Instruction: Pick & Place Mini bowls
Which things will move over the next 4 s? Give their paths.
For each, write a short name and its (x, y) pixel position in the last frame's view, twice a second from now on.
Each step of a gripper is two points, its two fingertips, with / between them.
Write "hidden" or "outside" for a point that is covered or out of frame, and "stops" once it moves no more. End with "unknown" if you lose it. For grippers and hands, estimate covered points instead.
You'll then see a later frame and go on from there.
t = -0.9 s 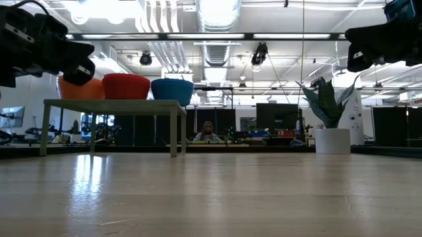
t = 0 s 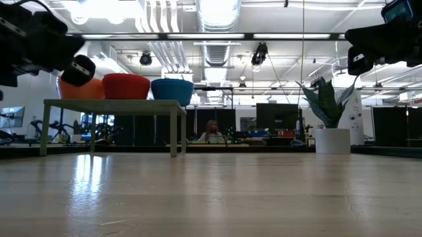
left gripper: (84, 42)/(79, 41) (54, 38)/(47, 36) (65, 32)/(59, 30) (88, 39)/(83, 37) stops

